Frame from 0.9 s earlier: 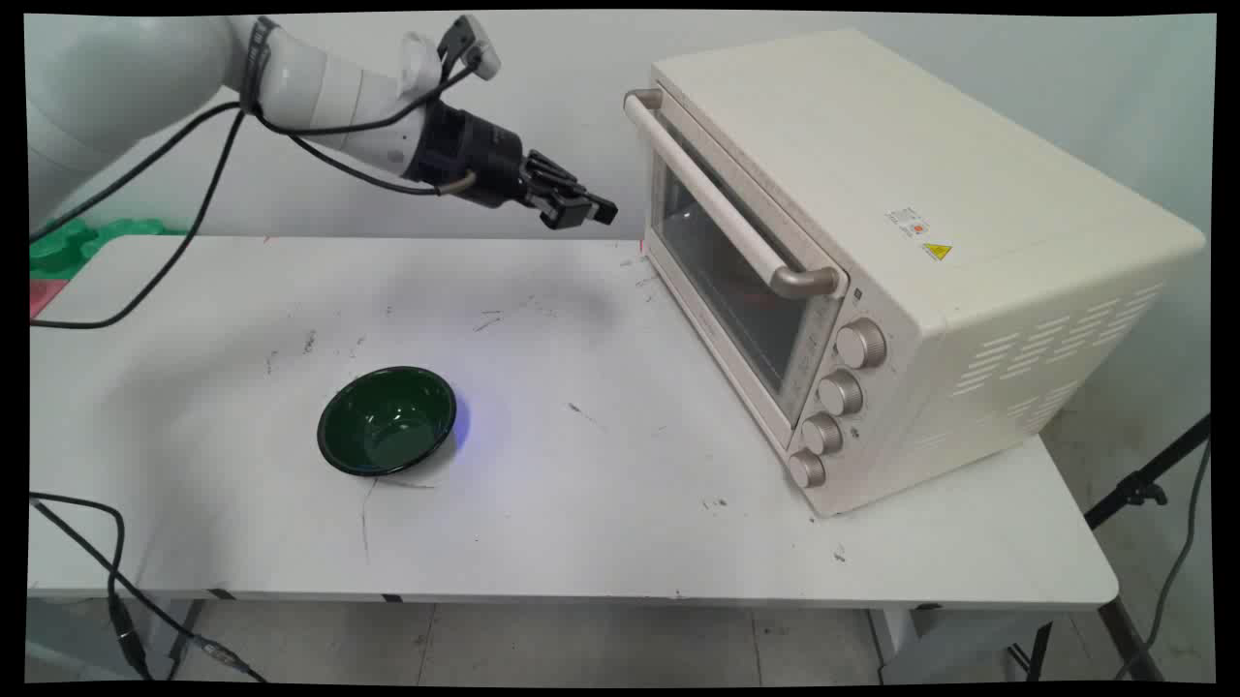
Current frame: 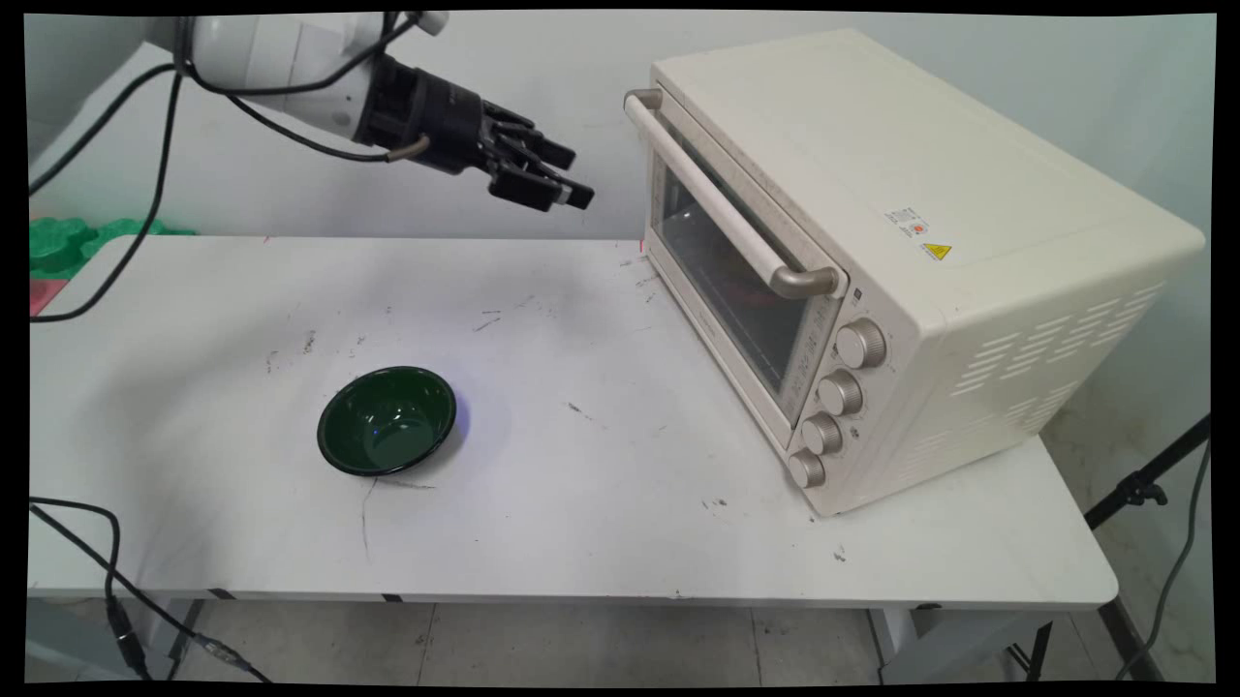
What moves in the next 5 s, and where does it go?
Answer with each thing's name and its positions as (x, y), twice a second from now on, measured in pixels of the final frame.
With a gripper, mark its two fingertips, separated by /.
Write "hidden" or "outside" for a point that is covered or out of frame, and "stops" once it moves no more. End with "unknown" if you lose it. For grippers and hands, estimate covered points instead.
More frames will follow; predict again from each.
cream toaster oven door with glass window: (730, 259) (730, 259) (730, 259) (730, 259) (730, 259) (730, 259) (730, 259) (730, 259) (728, 261) (718, 267) (702, 274)
black robot gripper: (589, 199)/(573, 159) (584, 174)/(561, 128) (618, 158)/(599, 123) (656, 143)/(640, 119) (694, 128)/(682, 116) (701, 133)/(691, 120) (710, 146)/(699, 132) (714, 157)/(703, 143) (707, 165)/(696, 149) (688, 172)/(679, 157) (652, 183)/(642, 169)

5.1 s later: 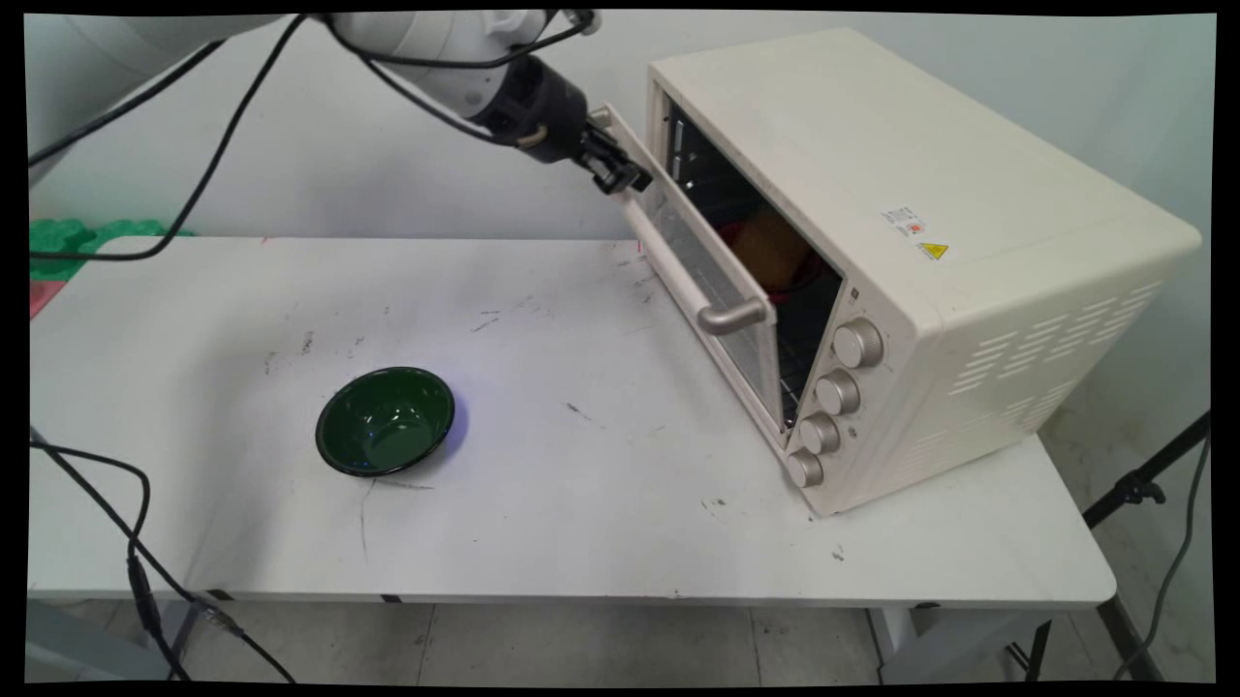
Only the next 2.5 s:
cream toaster oven door with glass window: (699, 275) (678, 286) (657, 300) (642, 315) (631, 329) (626, 339)
black robot gripper: (647, 184)/(637, 170) (607, 208)/(597, 194) (577, 234)/(568, 221) (554, 263)/(546, 250) (537, 288)/(529, 273) (527, 300)/(519, 285)

